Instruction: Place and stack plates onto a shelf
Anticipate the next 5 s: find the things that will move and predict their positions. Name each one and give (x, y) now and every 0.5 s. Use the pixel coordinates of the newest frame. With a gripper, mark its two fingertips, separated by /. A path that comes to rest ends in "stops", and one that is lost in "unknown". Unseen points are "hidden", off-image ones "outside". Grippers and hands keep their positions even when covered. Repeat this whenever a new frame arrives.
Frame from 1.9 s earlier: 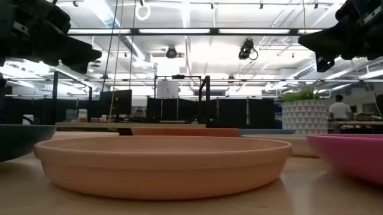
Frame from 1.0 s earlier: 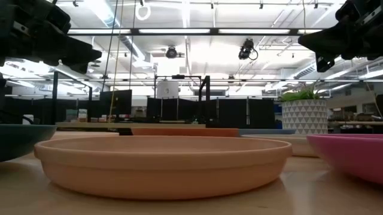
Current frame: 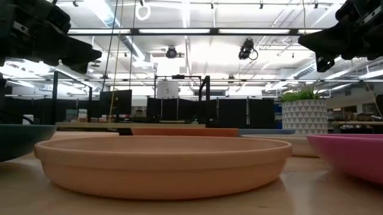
red-orange plate: (185, 137) (185, 137) (185, 137) (185, 137) (185, 137) (185, 137) (185, 137) (185, 137) (185, 137) (175, 121) (166, 106)
robot's left gripper: (100, 55)/(92, 49) (101, 54)/(92, 48) (107, 44)/(99, 34) (113, 43)/(106, 33) (113, 23)/(105, 12) outside (118, 21)/(110, 14) (118, 22)/(110, 13) (117, 24)/(110, 15) (117, 25)/(110, 17) (114, 17)/(106, 8)
robot's right gripper: (298, 40)/(298, 40) (298, 40)/(298, 40) (316, 13)/(316, 13) outside (295, 10)/(295, 10) (261, 42)/(261, 42) (219, 79)/(219, 80) (209, 113)/(203, 109) (217, 128)/(212, 125) (217, 141)/(216, 140) (189, 106)/(188, 106)

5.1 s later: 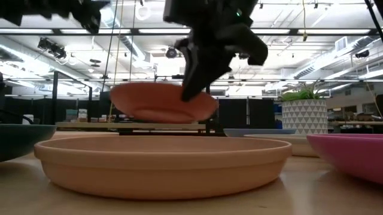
red-orange plate: (164, 103) (158, 100) (163, 104) (170, 113) (171, 116) stops
blue plate: (260, 134) (260, 134) (260, 134) (260, 134) (260, 134) (260, 134) (260, 134) (260, 134) (259, 133) (254, 128) (233, 110)
robot's left gripper: outside outside outside (106, 7)/outside (104, 13)/(96, 4) (104, 14)/(97, 4) (103, 17)/(96, 7) (102, 20)/(95, 10) stops
robot's right gripper: (183, 98)/(182, 97) (167, 94)/(166, 93) (175, 103)/(175, 103) (179, 107)/(178, 106) (171, 91)/(169, 89) (212, 104)/(209, 104) (258, 128)/(255, 124) (268, 131)/(265, 127) (272, 139)/(270, 135) (265, 130)/(265, 130) (242, 92)/(241, 92)

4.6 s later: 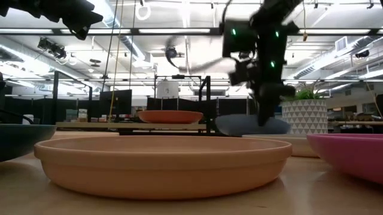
blue plate: (253, 127) (229, 106) (205, 86) (181, 67) (159, 52) (147, 69) (153, 85) (163, 99) (167, 112) stops
robot's left gripper: (102, 20)/(95, 10) (102, 20)/(95, 10) (103, 16)/(96, 6) (104, 14)/(96, 4) (106, 14)/(99, 4) (109, 0)/outside outside (108, 3)/outside (107, 6)/outside (103, 23)/(97, 13) (109, 44)/(104, 35)
robot's right gripper: (259, 124)/(259, 124) (240, 86)/(239, 87) (231, 73)/(231, 74) (203, 43)/(202, 44) (174, 38)/(174, 38) (156, 62)/(156, 61) (165, 86)/(165, 86) (173, 98)/(173, 98) (176, 97)/(175, 94) (165, 68)/(165, 67) (167, 78)/(168, 75)

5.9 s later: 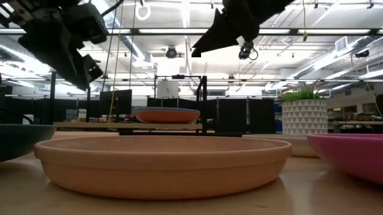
light peach plate: (74, 141) (74, 141) (74, 141) (74, 141) (79, 129) (100, 78) (114, 68) (95, 91) (95, 106) (94, 116) (93, 118)
robot's left gripper: (87, 89)/(75, 79) (95, 114)/(95, 105) (103, 124)/(107, 121) (90, 143)/(93, 145) (84, 140)/(84, 140) (108, 55)/(108, 55) (108, 66)/(108, 66) (99, 86)/(99, 86) (99, 105)/(99, 105) (110, 100)/(112, 100) (101, 81)/(97, 74)
robot's right gripper: (193, 52)/(194, 51) (211, 76)/(212, 74) (212, 77)/(213, 74) (212, 80)/(213, 78) (212, 80)/(212, 78) (213, 82)/(213, 80) (217, 86)/(217, 84) stops

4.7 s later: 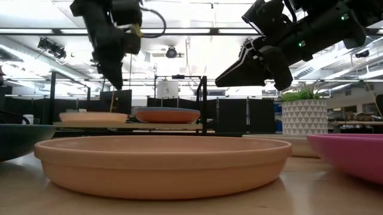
terracotta plate: (163, 166) (163, 166) (163, 166) (163, 166) (163, 166) (163, 166) (141, 158) (111, 148) (109, 107) (105, 88) (99, 103)
robot's left gripper: (119, 89)/(120, 86) (83, 86)/(77, 80) (65, 124)/(54, 118) (112, 129)/(113, 123) (124, 138)/(126, 131) (124, 138)/(127, 132) (123, 148)/(123, 147) (136, 121)/(136, 121) (116, 71)/(116, 71) (104, 84)/(104, 84) (102, 95)/(102, 95)

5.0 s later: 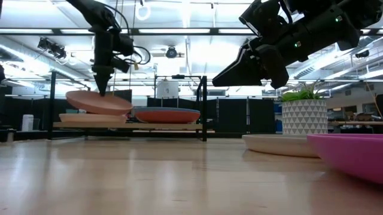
terracotta plate: (99, 103) (98, 112) (98, 115) stops
robot's left gripper: (102, 95)/(102, 95) (100, 93)/(100, 94) (120, 89)/(121, 87) (127, 105)/(128, 106) (125, 113)/(126, 115) (150, 82)/(149, 80) (133, 71)/(128, 65) (71, 86)/(59, 76) (13, 122)/outside outside outside

